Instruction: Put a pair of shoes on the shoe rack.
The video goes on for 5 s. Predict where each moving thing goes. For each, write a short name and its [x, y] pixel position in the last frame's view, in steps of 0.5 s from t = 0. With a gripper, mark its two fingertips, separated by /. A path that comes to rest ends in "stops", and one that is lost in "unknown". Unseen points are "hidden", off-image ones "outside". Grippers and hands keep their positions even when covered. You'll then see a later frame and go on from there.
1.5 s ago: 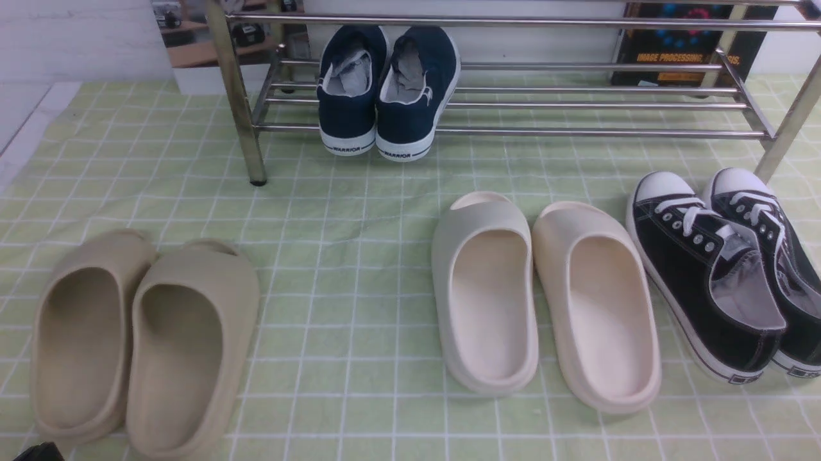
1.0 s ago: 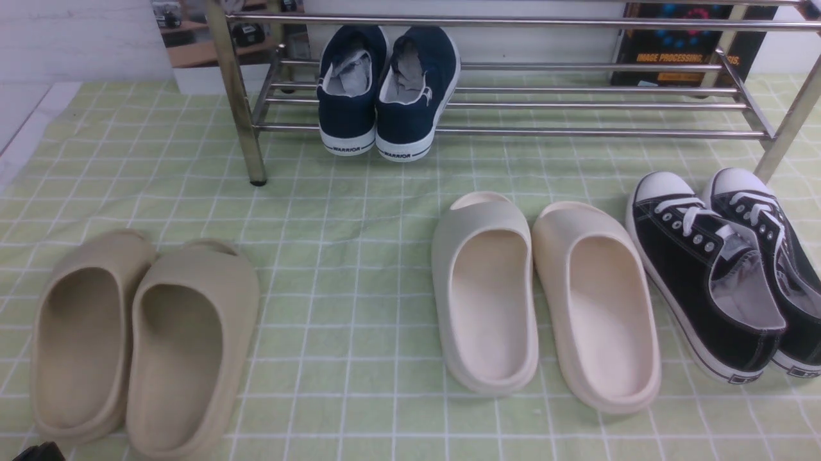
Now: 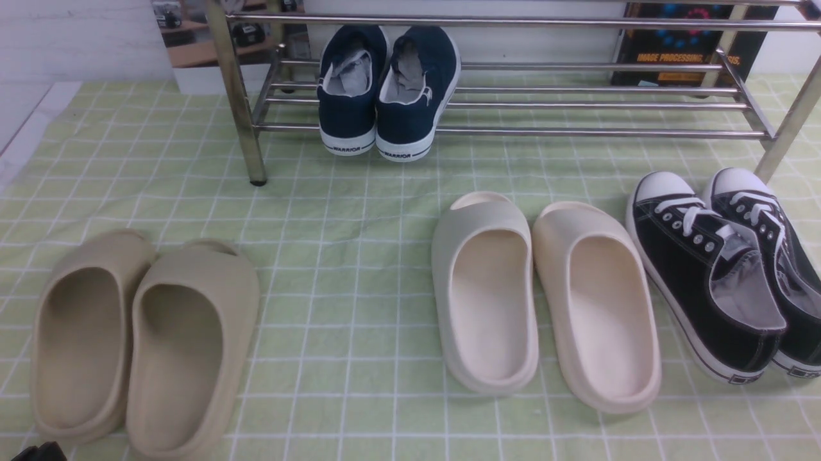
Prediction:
black lace-up sneaker: [706, 275] [706, 275] [706, 275] [706, 275] [682, 220] [657, 164] [621, 117] [612, 101] stops
robot's right gripper: outside outside [749, 293]/[767, 288] [698, 347]/[729, 339] [715, 297]/[717, 296] [676, 193]/[678, 192] [616, 149]/[618, 148] [592, 129]/[594, 128] [605, 119]/[616, 113] [610, 106]/[623, 99] [672, 75]/[711, 59]

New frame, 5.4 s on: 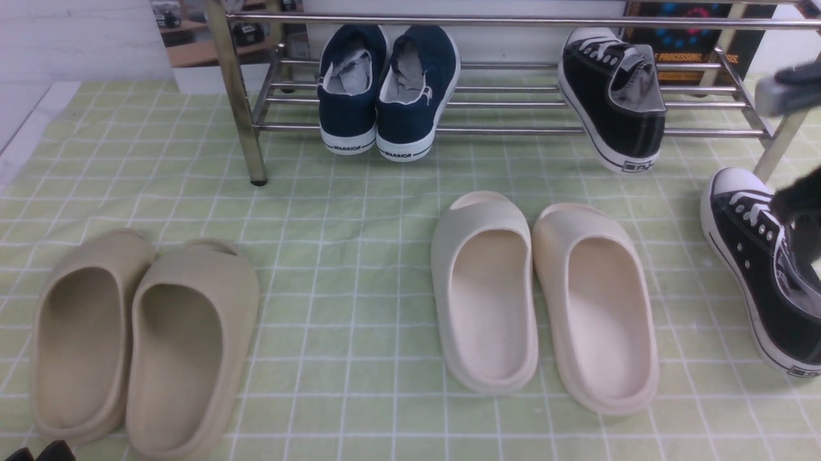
black lace-up sneaker: [771, 270] [765, 230] [758, 189] [752, 149] [727, 124] [703, 99] [691, 91] [688, 94] stops
robot's right gripper: [794, 241]/outside [749, 325]/[784, 317] [776, 271]/[778, 271] [758, 176]/[760, 175] [704, 140]/[705, 139] [682, 106]/[684, 105] [672, 109]/[687, 101] [739, 79]/[781, 60] outside outside outside

